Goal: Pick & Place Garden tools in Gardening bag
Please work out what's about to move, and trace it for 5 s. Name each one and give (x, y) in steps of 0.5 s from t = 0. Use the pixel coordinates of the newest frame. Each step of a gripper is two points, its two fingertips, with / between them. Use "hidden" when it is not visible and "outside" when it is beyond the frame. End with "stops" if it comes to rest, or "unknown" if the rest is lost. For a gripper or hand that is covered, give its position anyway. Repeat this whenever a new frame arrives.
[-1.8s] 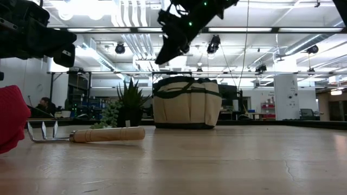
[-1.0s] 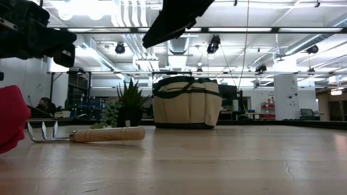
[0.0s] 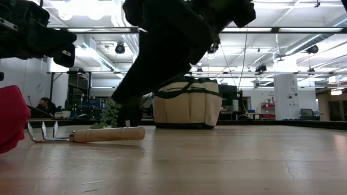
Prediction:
wooden-handled hand rake: (87, 133) (87, 133) (87, 133) (82, 134) (78, 135) (77, 135) (82, 135) (125, 125) (155, 87) (172, 36) (171, 41)
right gripper: (114, 100)/(118, 101) (115, 118)/(122, 116) (115, 135)/(126, 131) (116, 138)/(127, 133) (116, 141)/(128, 135) (119, 143)/(130, 136) (126, 141)/(132, 136) (157, 127)/(159, 122) (179, 86)/(180, 82) (194, 38)/(194, 34) (190, 43)/(191, 40)

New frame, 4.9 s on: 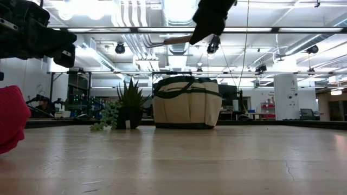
wooden-handled hand rake: (171, 41) (169, 42) (167, 40) (163, 36) (162, 34) (156, 28) (147, 18) (136, 4) (153, 1) (176, 1) (194, 5)
right gripper: (191, 43)/(192, 40) (187, 40)/(187, 43) (183, 37)/(183, 43) (181, 33)/(181, 41) (181, 31)/(181, 40) (174, 27)/(174, 36) (162, 20)/(161, 27) (147, 10)/(146, 16) (162, 9)/(162, 15) (185, 11)/(186, 16) (203, 17)/(205, 21)

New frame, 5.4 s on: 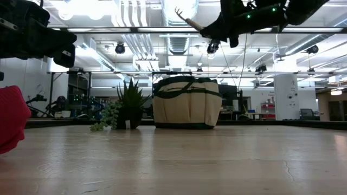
wooden-handled hand rake: (190, 22) (191, 31) (185, 47) (183, 71) hidden hidden hidden hidden hidden hidden hidden
right gripper: (201, 32)/(203, 35) (204, 37)/(207, 38) (200, 49)/(203, 50) (199, 71)/(203, 72) (199, 84)/(203, 85) (199, 86)/(205, 86) (202, 70)/(208, 72) (199, 55)/(202, 57) (160, 40)/(165, 50) (102, 19)/(113, 45) (40, 10)/(57, 51)

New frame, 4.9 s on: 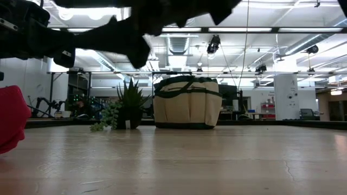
right gripper: (56, 2)/(70, 41) (3, 72)/(42, 95) (0, 81)/(11, 97) (0, 98)/(9, 110) (0, 108)/(7, 116) (0, 107)/(4, 112) (0, 106)/(1, 108) (1, 92)/(4, 93) (2, 68)/(12, 70) (1, 46)/(16, 54) (0, 57)/(18, 73)

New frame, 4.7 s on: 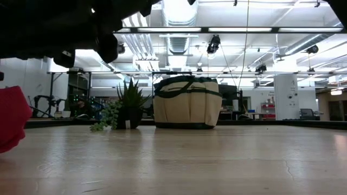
red and black gardening glove: (9, 119) (9, 119) (10, 121) (10, 122) (16, 121) (28, 115) (69, 106) (111, 85) (142, 58) (172, 31) (181, 28)
right gripper: (0, 38)/(16, 51) (0, 70)/(20, 88) (0, 87)/(20, 100) (0, 101)/(19, 106) (10, 108)/(27, 108) (34, 104)/(47, 103) (87, 92)/(96, 92) (132, 71)/(138, 70) (160, 46)/(165, 46) (187, 21)/(191, 21) (194, 16)/(197, 17)

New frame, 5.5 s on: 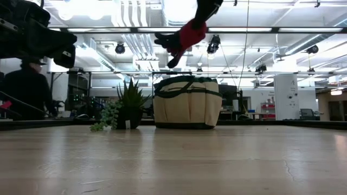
red and black gardening glove: (180, 41) (178, 27) (176, 14) (173, 0) (176, 27) (178, 51) (180, 65) (182, 79) (184, 82) (179, 77) (185, 84)
right gripper: (194, 27)/(197, 27) (191, 18)/(195, 18) (189, 9)/(193, 9) (187, 0)/(191, 0) (189, 19)/(193, 19) (191, 38)/(194, 38) (193, 56)/(196, 56) (194, 74)/(197, 74) (200, 82)/(203, 82) (193, 72)/(196, 72) (196, 80)/(200, 80)

